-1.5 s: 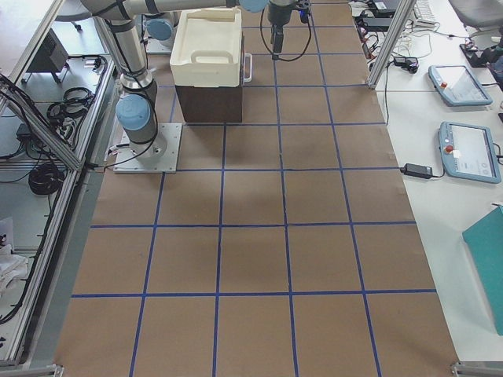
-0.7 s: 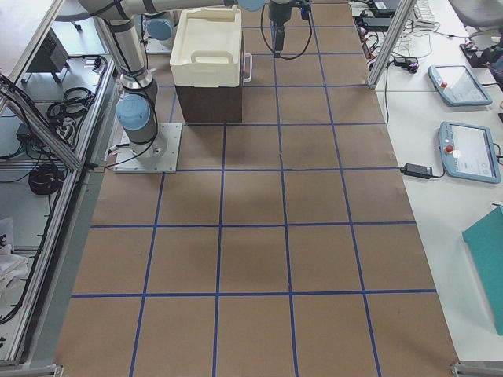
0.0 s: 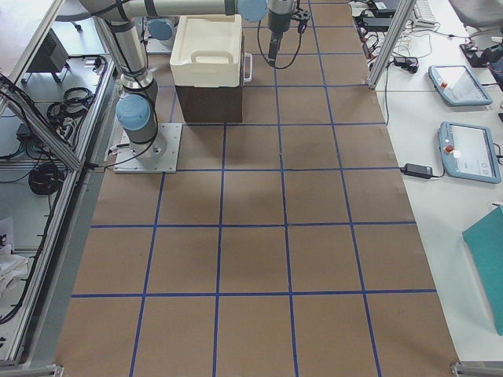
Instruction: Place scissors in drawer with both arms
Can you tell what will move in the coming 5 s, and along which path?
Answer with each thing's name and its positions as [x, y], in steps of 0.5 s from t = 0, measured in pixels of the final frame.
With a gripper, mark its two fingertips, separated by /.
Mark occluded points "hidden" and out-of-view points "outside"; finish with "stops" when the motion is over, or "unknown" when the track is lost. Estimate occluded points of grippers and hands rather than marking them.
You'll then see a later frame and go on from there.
robot's left gripper: outside outside outside outside [297, 6]/[283, 5] [296, 8]/[282, 6] [296, 9]/[281, 8] [294, 10]/[280, 9] [293, 12]/[279, 11] [290, 14]/[276, 13] [287, 14]/[273, 13]
robot's right gripper: [276, 50]/[273, 65] [282, 52]/[270, 64] [285, 56]/[267, 62] [280, 62]/[261, 62] [276, 67]/[257, 64] [272, 68]/[253, 63] [267, 71]/[249, 64] [265, 73]/[247, 66] [263, 74]/[246, 66] stops

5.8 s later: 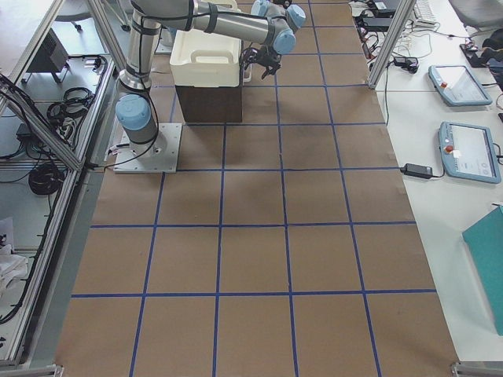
wooden drawer with white handle: [222, 72] [226, 72] [229, 72] [233, 72] [238, 72] [242, 73] [246, 73] [250, 73] [254, 73] [258, 74] [260, 74]
robot's left gripper: [285, 16]/[273, 14] [285, 16]/[273, 15] [282, 17]/[276, 16] [282, 15]/[278, 15] [283, 12]/[279, 12] [283, 5]/[278, 5] outside [286, 1]/[280, 0] [282, 7]/[276, 6] [278, 10]/[272, 10] [273, 12]/[267, 12]
robot's right gripper: [261, 78]/[245, 70] [263, 78]/[247, 70] [269, 76]/[252, 71] [275, 75]/[257, 71] [281, 75]/[263, 72] [285, 75]/[268, 72] [289, 75]/[272, 73] [293, 74]/[276, 73] [298, 75]/[280, 74] [301, 75]/[284, 75] [305, 76]/[288, 76]

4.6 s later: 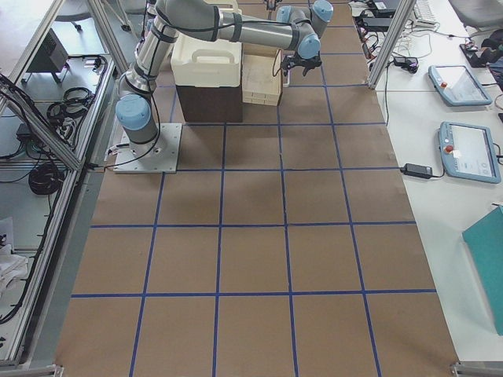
orange-handled scissors: [270, 6] [269, 7] [268, 9] [267, 12] [266, 14] [265, 19] [265, 29] [266, 40] [265, 51] [264, 57] [263, 61]
robot's left gripper: [276, 10]/[270, 10] [272, 13]/[266, 12] [271, 14]/[265, 14] [270, 16]/[263, 16] [269, 18]/[263, 18] [269, 21]/[263, 21] [270, 28]/[263, 28] [271, 41]/[264, 41] [269, 52]/[263, 52] [269, 57]/[262, 57] [267, 63]/[261, 62]
robot's right gripper: [302, 76]/[285, 76] [306, 75]/[289, 76] [308, 76]/[291, 76] [307, 69]/[289, 70] [306, 58]/[288, 61] [305, 53]/[290, 62] [300, 45]/[292, 59] [294, 40]/[289, 55] stops

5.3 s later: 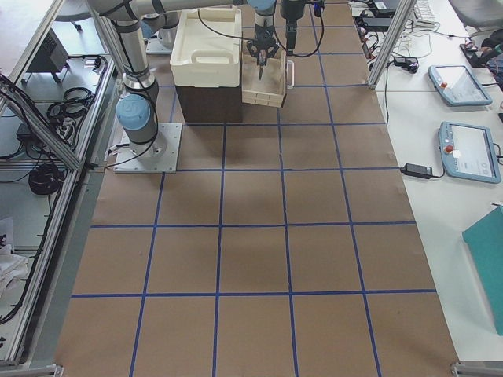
robot's left gripper: [266, 64]/[259, 64] [263, 66]/[257, 66] [262, 68]/[255, 67] [262, 69]/[255, 68] [267, 67]/[252, 66] [278, 49]/[258, 50] [283, 26]/[263, 28] [282, 2]/[267, 8] outside/[269, 3] outside outside
robot's right gripper: [290, 40]/[290, 56] [290, 40]/[289, 56] [290, 40]/[290, 56] [290, 40]/[290, 56] [290, 40]/[290, 56] [290, 40]/[289, 56] [287, 38]/[287, 53] [281, 39]/[280, 54] [277, 38]/[276, 53] stops

